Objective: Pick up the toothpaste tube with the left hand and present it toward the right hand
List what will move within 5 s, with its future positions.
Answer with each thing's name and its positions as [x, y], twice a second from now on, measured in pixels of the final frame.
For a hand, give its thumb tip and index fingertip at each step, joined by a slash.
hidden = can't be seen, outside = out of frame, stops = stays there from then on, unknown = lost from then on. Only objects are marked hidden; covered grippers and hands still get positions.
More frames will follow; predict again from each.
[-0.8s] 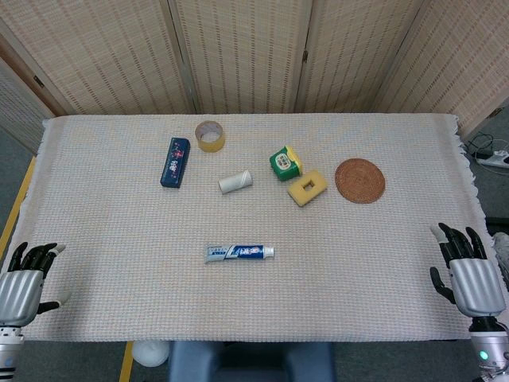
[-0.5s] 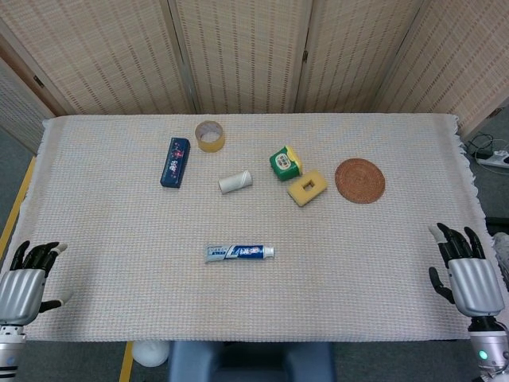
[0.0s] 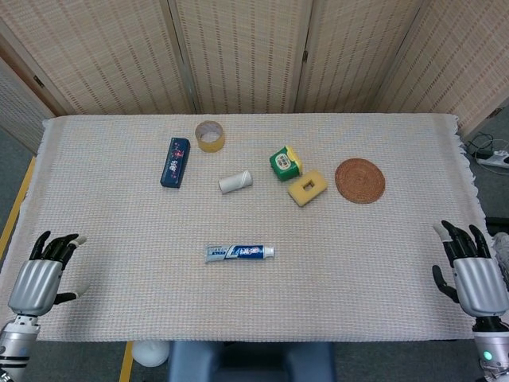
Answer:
blue and white toothpaste tube: [239, 253] [239, 253] [239, 253] [239, 253] [239, 253] [239, 252] [239, 253] [235, 250] [232, 241] [234, 235] [234, 237]
left robot hand: [89, 286]/[86, 238] [142, 276]/[150, 231] [187, 270]/[203, 229] [214, 265]/[229, 228] [222, 263]/[234, 230] [227, 262]/[238, 237] [233, 260]/[242, 242] [229, 258]/[236, 240] [225, 251]/[231, 231] [230, 244]/[232, 225] [230, 247]/[233, 227]
right robot hand: [435, 266]/[434, 224] [441, 261]/[442, 219] [444, 260]/[445, 218] [446, 261]/[447, 218] [447, 262]/[449, 220] [447, 264]/[449, 222] [449, 265]/[452, 223] [445, 264]/[446, 221] [399, 256]/[393, 214] [319, 248]/[303, 209] [287, 243]/[268, 205]

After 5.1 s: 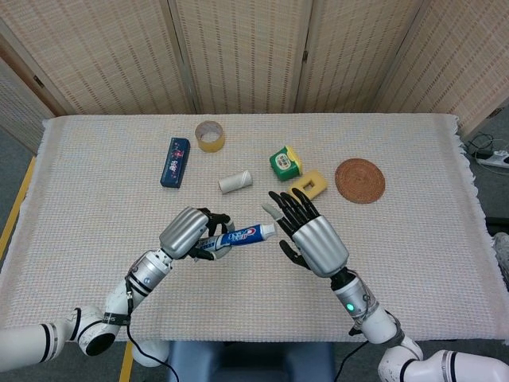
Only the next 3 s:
blue and white toothpaste tube: [235, 238] [235, 242] [232, 243] [229, 246] [230, 250] [221, 250] [219, 248]
left robot hand: [230, 247]/[233, 228] [230, 251]/[233, 232] [227, 253]/[231, 233] [227, 255]/[230, 236] [229, 259]/[233, 240] [217, 258]/[222, 241] [213, 256]/[226, 233]
right robot hand: [282, 242]/[262, 205] [272, 242]/[253, 205] [270, 240]/[252, 201] [276, 235]/[258, 197] [269, 238]/[248, 202] [311, 232]/[299, 193] [345, 227]/[339, 186]

